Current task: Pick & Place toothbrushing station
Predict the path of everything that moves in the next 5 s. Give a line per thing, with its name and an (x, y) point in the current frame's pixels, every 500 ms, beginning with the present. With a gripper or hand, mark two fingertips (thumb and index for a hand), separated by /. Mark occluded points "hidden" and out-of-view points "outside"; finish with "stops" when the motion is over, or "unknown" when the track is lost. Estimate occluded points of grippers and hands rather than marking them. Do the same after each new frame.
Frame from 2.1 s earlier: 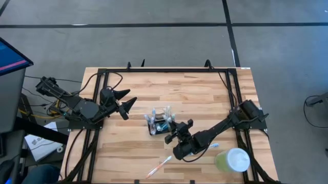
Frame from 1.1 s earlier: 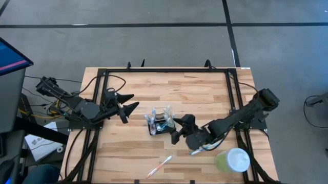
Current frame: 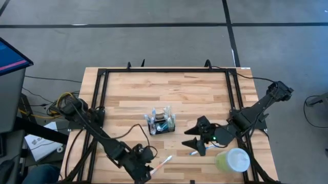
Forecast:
orange and white toothbrush: (159, 167) (159, 167) (161, 163) (163, 159) (164, 150) (162, 119) (168, 100) (173, 94) (173, 94) (176, 96) (180, 103)
robot's left gripper: (151, 163)/(153, 169) (150, 169)/(152, 175) (149, 166)/(151, 171) (150, 169)/(151, 169) (156, 158)/(157, 158) (156, 128)/(156, 128) (162, 109)/(162, 110) (166, 106)/(166, 107) (166, 104)/(166, 105) (149, 91)/(154, 98) (136, 79)/(143, 84)
robot's right gripper: (182, 142)/(184, 133) (185, 144)/(187, 134) (184, 142)/(187, 132) (184, 142)/(187, 132) (187, 138)/(189, 129) (183, 113)/(180, 104) (176, 100)/(173, 91) (175, 94)/(173, 86) (174, 90)/(174, 89) (176, 90)/(176, 90) (179, 97)/(179, 97)

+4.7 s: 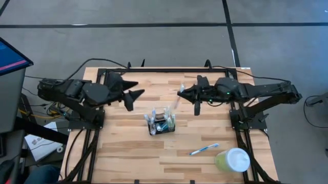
orange and white toothbrush: (178, 97) (180, 106) (176, 110) (171, 113) (168, 116) stops
robot's left gripper: (139, 83)/(145, 90) (139, 80)/(146, 84) (147, 88)/(154, 91) (148, 90)/(154, 93) (148, 92)/(154, 95) stops
robot's right gripper: (178, 93)/(178, 93) (178, 104)/(178, 104) (178, 108)/(178, 108) (171, 113)/(171, 112) (166, 114)/(166, 114) (167, 116)/(167, 116) (171, 115)/(171, 115) (171, 115)/(171, 114) (172, 116)/(172, 116) (168, 121)/(168, 120) (170, 118)/(169, 116)

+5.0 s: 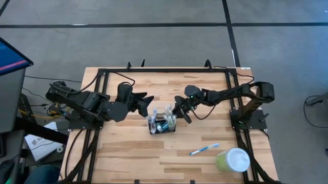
blue and white toothbrush: (204, 149) (204, 149) (204, 149) (204, 149) (204, 149) (204, 149) (204, 149) (202, 146) (190, 134) (170, 129) (164, 126)
robot's left gripper: (148, 93)/(154, 96) (148, 93)/(154, 98) (150, 98)/(155, 106) (150, 107)/(154, 115) (148, 112)/(152, 121) (148, 112)/(151, 121) (148, 111)/(151, 120) (149, 113)/(152, 122) (148, 124)/(151, 133) (152, 121)/(153, 130) (144, 115)/(146, 126)
robot's right gripper: (170, 118)/(169, 116) (179, 116)/(176, 109) (199, 128)/(198, 121) (205, 137)/(205, 131) (208, 145)/(206, 137) (212, 149)/(209, 140) (212, 148)/(210, 142) (210, 145)/(210, 145) (203, 138)/(203, 138) (184, 135)/(184, 135) (176, 134)/(176, 134)

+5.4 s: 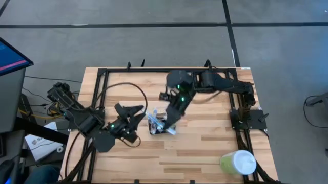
blue and white toothbrush: (160, 123) (158, 121) (155, 118) (149, 112) (134, 96) (140, 95) (144, 91) (145, 92) (147, 98) (149, 102) (150, 102)
hand on the right: outside outside outside outside (312, 24)/(315, 25) (296, 89)/(299, 91) (306, 98)/(305, 95) outside outside outside outside
robot's left gripper: (144, 106)/(146, 113) (145, 101)/(147, 107) (147, 103)/(147, 104) (144, 105)/(145, 105) (139, 105)/(140, 105) (145, 102)/(145, 103) (150, 102)/(150, 102) (150, 102)/(150, 103) (143, 99)/(144, 105) (147, 94)/(147, 102) (151, 94)/(151, 99)
robot's right gripper: (164, 128)/(164, 128) (160, 115)/(160, 115) (158, 113)/(158, 113) (157, 76)/(148, 78) (151, 84)/(148, 75) (145, 99)/(143, 88) (141, 107)/(140, 96) (142, 103)/(141, 101) (146, 104)/(146, 103) (148, 107)/(148, 107) (149, 106)/(149, 105)

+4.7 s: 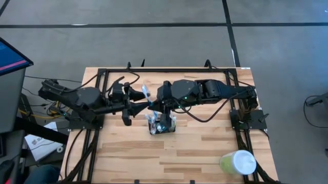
blue and white toothbrush: (150, 102) (151, 102) (148, 105) (148, 116) (148, 119) (151, 119) stops
robot's left gripper: (151, 95)/(151, 102) (151, 96)/(151, 96) (147, 99)/(147, 99) (145, 107)/(145, 107) (143, 113)/(143, 113) (148, 114)/(148, 114) (153, 115)/(153, 116) (150, 117)/(150, 117) (149, 119)/(150, 121) (143, 113)/(146, 120) (140, 118)/(140, 118)
robot's right gripper: (148, 107)/(149, 106) (150, 107)/(150, 106) (157, 124)/(156, 110) (165, 129)/(160, 113) (163, 128)/(160, 113) (161, 125)/(159, 108) (161, 124)/(159, 107) (161, 124)/(159, 107) (161, 124)/(159, 107) (163, 119)/(166, 106) (171, 111)/(177, 100)

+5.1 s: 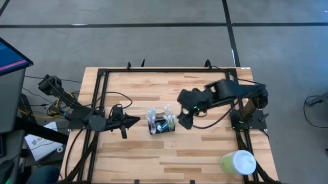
hand on the left: outside (1, 161)/(6, 157) (1, 162)/(8, 158) (1, 164)/(7, 160) (0, 165)/(3, 162) stops
robot's left gripper: (140, 118)/(140, 118) (141, 115)/(141, 115) (145, 111)/(145, 111) (145, 108)/(145, 108) (145, 108)/(145, 108) (145, 106)/(145, 106) (145, 105)/(145, 105) (146, 106)/(146, 106) (144, 102)/(144, 102) (139, 109)/(139, 109) (133, 114)/(133, 114)
robot's right gripper: (176, 116)/(181, 106) (183, 111)/(184, 110) (196, 108)/(196, 108) (199, 103)/(199, 103) (202, 101)/(202, 101) (209, 95)/(209, 95) (209, 96)/(209, 96) (207, 100)/(207, 100) stops

